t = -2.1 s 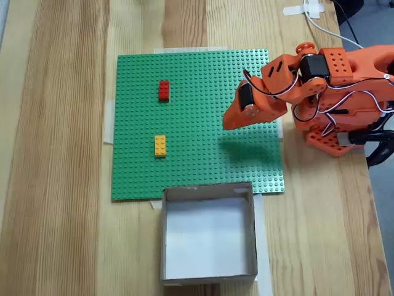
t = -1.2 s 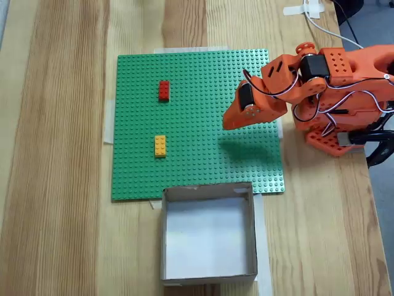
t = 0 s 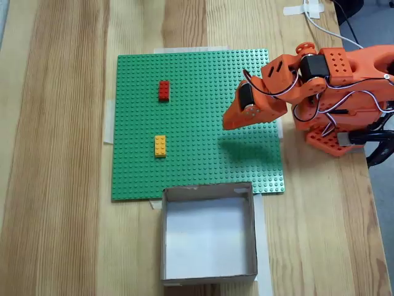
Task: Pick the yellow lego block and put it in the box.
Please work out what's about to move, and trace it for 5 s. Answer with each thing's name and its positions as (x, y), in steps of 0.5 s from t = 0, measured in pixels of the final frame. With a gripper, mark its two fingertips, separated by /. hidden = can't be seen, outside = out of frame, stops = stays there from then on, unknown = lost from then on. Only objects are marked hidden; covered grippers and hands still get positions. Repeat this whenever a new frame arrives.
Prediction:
gripper: (224, 127)/(224, 127) (224, 126)/(224, 126) (224, 126)/(224, 126) (225, 126)/(225, 126) (230, 123)/(229, 123) (225, 117)/(224, 116) (217, 117)/(216, 117) (204, 122)/(203, 122) (190, 121)/(189, 121) (178, 123)/(177, 123) (168, 128)/(167, 128)

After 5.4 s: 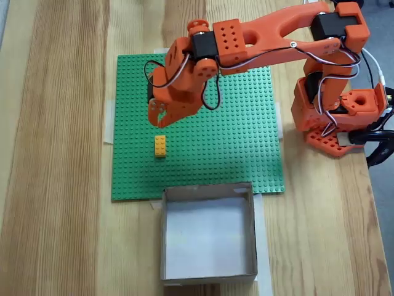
gripper: (160, 127)/(159, 127) (156, 122)/(155, 122) (157, 122)/(155, 121) (162, 131)/(154, 130) (171, 136)/(157, 134) (174, 137)/(155, 136) (172, 139)/(153, 137) (174, 139)/(156, 138) (176, 139)/(157, 139) (178, 143)/(159, 143) (175, 147)/(157, 147)

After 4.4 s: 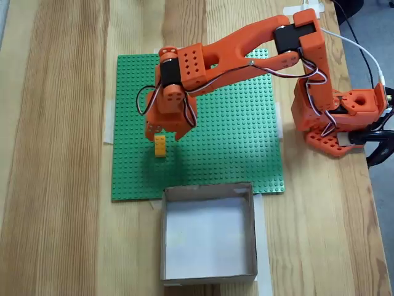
yellow lego block: (160, 146) (160, 146) (160, 146) (160, 146) (160, 146) (160, 146) (160, 146) (161, 146) (161, 145) (160, 141) (160, 137)
gripper: (177, 141)/(159, 141) (175, 145)/(157, 145) (175, 149)/(157, 149) (175, 148)/(158, 148) (173, 147)/(158, 147) (171, 148)/(158, 148) (171, 148)/(160, 148) (170, 148)/(161, 148) (170, 147)/(162, 147) (168, 143)/(160, 142) (167, 140)/(159, 139)

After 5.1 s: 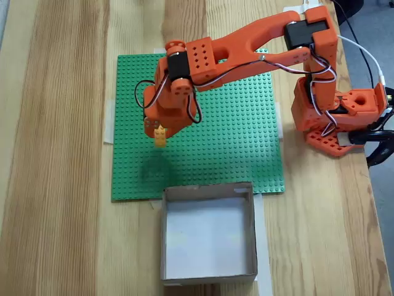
yellow lego block: (160, 136) (164, 131) (173, 128) (180, 131) (191, 142) (203, 150) (209, 166) (206, 192) (220, 222) (215, 237) (208, 240)
gripper: (167, 138)/(159, 138) (170, 133)/(161, 133) (177, 130)/(168, 129) (184, 134)/(176, 133) (194, 143)/(186, 143) (205, 151)/(197, 151) (212, 167)/(204, 169) (209, 190)/(201, 193) (223, 216)/(216, 221) (218, 229)/(210, 234) (211, 234)/(204, 238)

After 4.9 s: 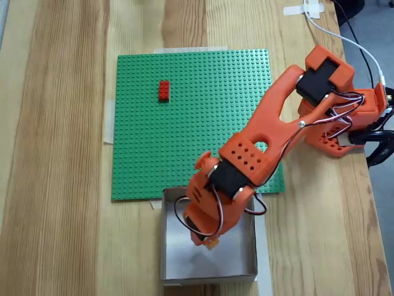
yellow lego block: (208, 240) (209, 240) (203, 250) stops
gripper: (212, 233)/(205, 238) (212, 234)/(205, 238) (213, 233)/(199, 243) (212, 221)/(192, 232) (199, 185)/(180, 192) (196, 147)/(180, 149) (190, 109)/(177, 104) (197, 96)/(185, 89) (207, 101)/(197, 95) (212, 106)/(210, 104) (216, 110)/(216, 110)

